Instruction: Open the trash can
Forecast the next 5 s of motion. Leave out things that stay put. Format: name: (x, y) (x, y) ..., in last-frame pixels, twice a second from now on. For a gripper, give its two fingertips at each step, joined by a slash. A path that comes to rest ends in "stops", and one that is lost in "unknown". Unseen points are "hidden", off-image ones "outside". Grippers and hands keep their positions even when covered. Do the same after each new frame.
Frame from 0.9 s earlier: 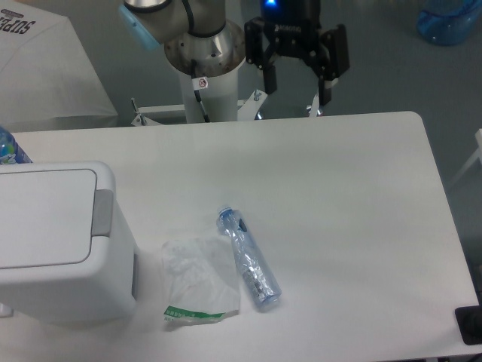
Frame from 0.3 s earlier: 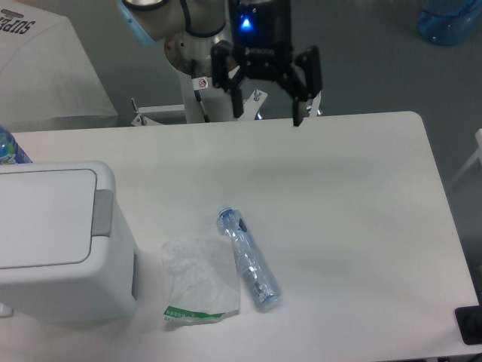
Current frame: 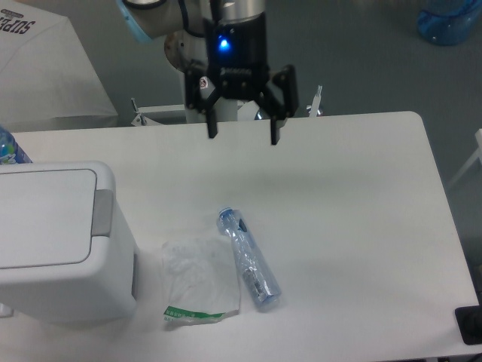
gripper: (274, 140)/(216, 135) (221, 180)/(159, 178) (195, 202)/(133, 206) (185, 207)/(125, 210) (178, 211)/(118, 214) (173, 213)/(113, 216) (173, 216)/(114, 218) stops

